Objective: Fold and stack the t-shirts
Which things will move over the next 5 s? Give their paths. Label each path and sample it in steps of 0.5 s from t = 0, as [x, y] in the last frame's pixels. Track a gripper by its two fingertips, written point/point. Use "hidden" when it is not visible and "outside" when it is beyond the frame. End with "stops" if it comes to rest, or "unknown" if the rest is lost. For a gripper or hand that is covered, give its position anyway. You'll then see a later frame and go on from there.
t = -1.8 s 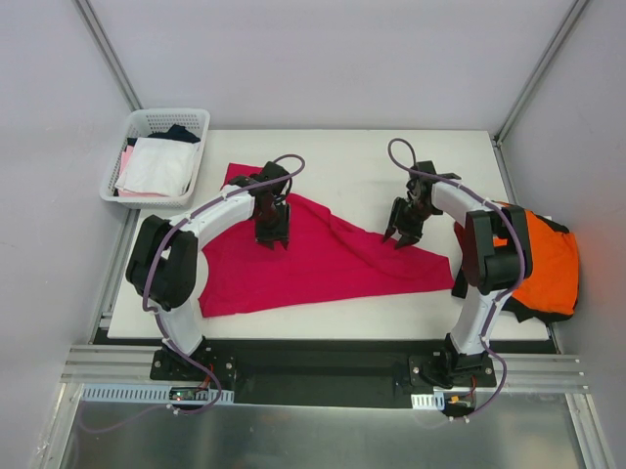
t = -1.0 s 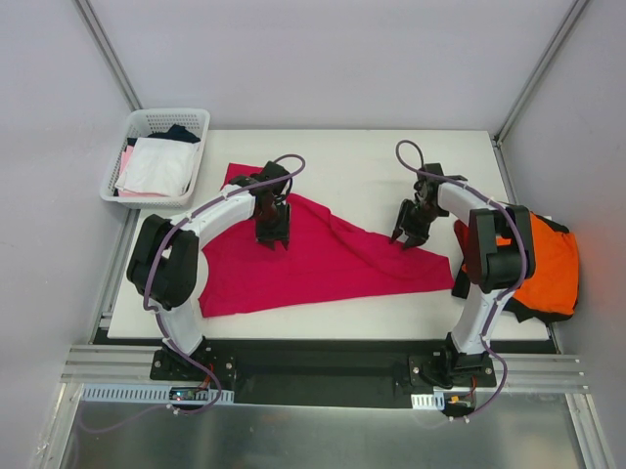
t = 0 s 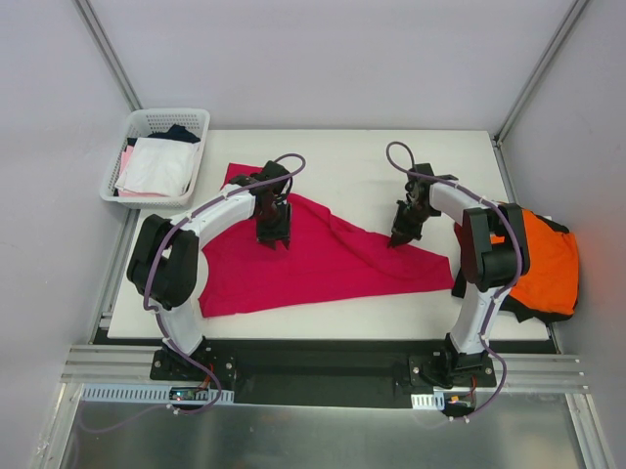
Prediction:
magenta t-shirt: [299, 255] [308, 250] [311, 248] [315, 244] stops
robot's left gripper: [277, 247]/[288, 247] [277, 247]/[288, 247] [277, 247]/[288, 247] [274, 252]/[286, 252] [269, 258]/[280, 258] [238, 206]/[259, 200] [265, 201]/[282, 193] [254, 201]/[272, 193] [236, 167]/[255, 159] [235, 162]/[251, 151] [234, 174]/[250, 163]
robot's right gripper: [389, 246]/[389, 246] [403, 215]/[403, 215] [412, 208]/[412, 208] [418, 184]/[418, 184] [415, 185]/[415, 185] [411, 185]/[418, 190] [421, 191]/[427, 198] [432, 180]/[437, 187] [417, 184]/[422, 191] [398, 184]/[403, 191] [398, 189]/[403, 195]

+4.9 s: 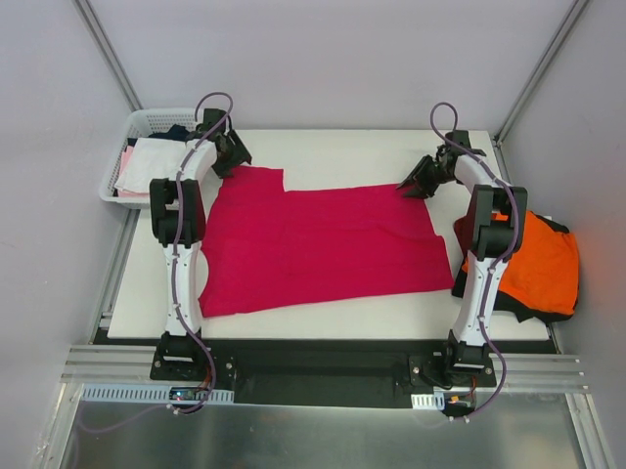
robot's left gripper: [232, 174]/[248, 163] [257, 176]/[267, 170] [259, 176]/[271, 169] [249, 177]/[262, 170] [231, 187]/[245, 180] [245, 160]/[261, 151] [263, 170]/[279, 159] [254, 173]/[272, 165] [257, 174]/[275, 166] [261, 174]/[279, 166] [264, 171]/[284, 163]
robot's right gripper: [398, 189]/[403, 195] [397, 194]/[402, 201] [397, 195]/[402, 201] [399, 189]/[404, 195] [390, 185]/[396, 191] [375, 204]/[380, 209] [376, 199]/[381, 204] [375, 201]/[381, 206] [375, 210]/[380, 216] [376, 211]/[381, 216] [376, 217]/[381, 222]

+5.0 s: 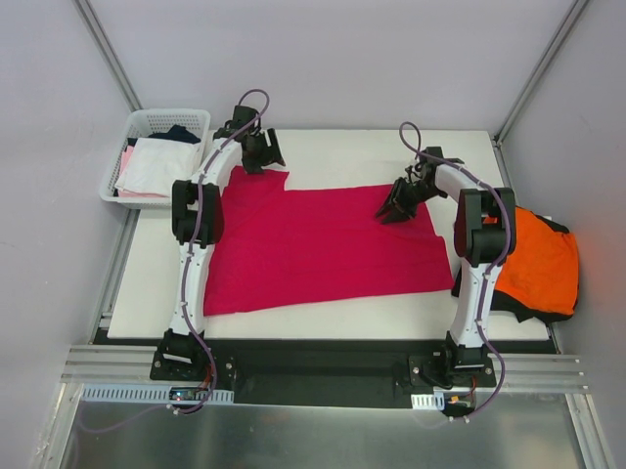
robot's left gripper: [264, 171]/[284, 163] [260, 167]/[281, 161] [263, 149]/[285, 144] [242, 167]/[265, 162] [224, 153]/[247, 148] [212, 164]/[235, 155] [226, 174]/[245, 164] [243, 168]/[258, 156] [275, 181]/[287, 168] [282, 187]/[296, 176] [279, 200]/[296, 192]
robot's right gripper: [376, 217]/[381, 222] [375, 218]/[380, 223] [376, 220]/[381, 225] [376, 218]/[381, 223] [374, 222]/[379, 227] [370, 214]/[376, 218] [366, 215]/[372, 220] [365, 220]/[371, 224] [364, 210]/[364, 210] [406, 255]/[406, 255] [410, 277]/[410, 277]

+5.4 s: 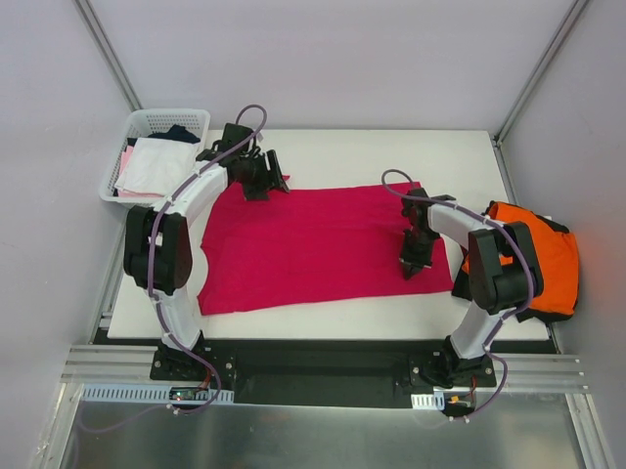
robot's left gripper: [270, 197]/[288, 190] [266, 198]/[285, 192] [265, 197]/[284, 191] [250, 164]/[273, 161] [216, 162]/[238, 156] [231, 165]/[251, 158] [235, 165]/[255, 158] [239, 171]/[256, 164] [246, 171]/[249, 170] [244, 173]/[245, 172] [254, 158]/[256, 158]
robot's right gripper: [406, 277]/[406, 277] [421, 302]/[421, 302] [421, 290]/[421, 290] [394, 230]/[405, 235] [393, 230]/[403, 235] [394, 230]/[403, 234] [395, 236]/[404, 240] stops

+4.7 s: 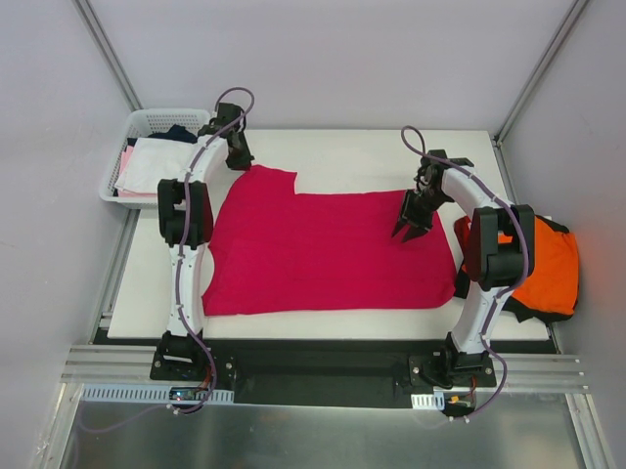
magenta t-shirt: [324, 248] [324, 247] [330, 254] [333, 257] stops
robot's left gripper: [248, 168]/[249, 167] [257, 162]/[258, 162] [261, 211]/[262, 211] [246, 236]/[248, 236] [241, 252]/[258, 249] [271, 239]/[286, 238] [276, 245]/[292, 245] [281, 239]/[296, 239] stops
robot's right gripper: [393, 236]/[402, 240] [393, 236]/[401, 241] [393, 234]/[402, 239] [394, 235]/[403, 239] [393, 231]/[401, 236] [402, 225]/[411, 231] [437, 191]/[444, 200] [431, 186]/[436, 195] [416, 184]/[420, 192] [413, 195]/[413, 195] [421, 198]/[421, 198]

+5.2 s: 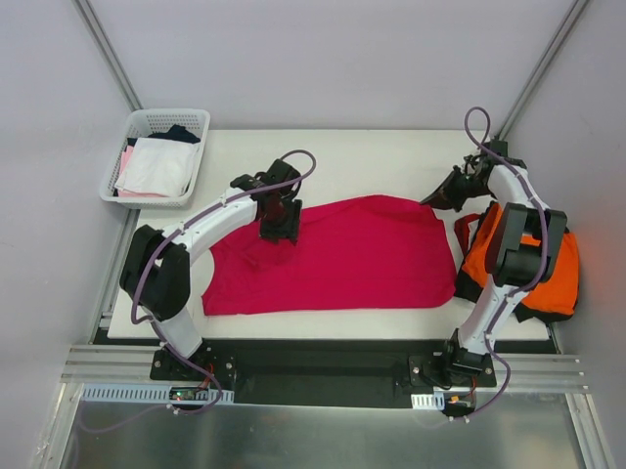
magenta t-shirt: [334, 259] [325, 266] stops
robot's left gripper: [279, 241]/[295, 242] [272, 245]/[289, 246] [249, 252]/[272, 255] [233, 263]/[257, 266] [247, 242]/[268, 240] [240, 247]/[260, 241] [234, 271]/[253, 262] [247, 268]/[260, 261] [256, 261]/[257, 260] [240, 228]/[242, 227] [225, 227]/[226, 226]
robot's right gripper: [421, 205]/[421, 205] [413, 252]/[413, 252] [417, 265]/[417, 265] [417, 266]/[417, 266] [416, 262]/[416, 262] [416, 267]/[416, 267] [414, 274]/[414, 274] [415, 276]/[415, 276] [415, 276]/[415, 276] [420, 257]/[420, 257] [439, 242]/[440, 242]

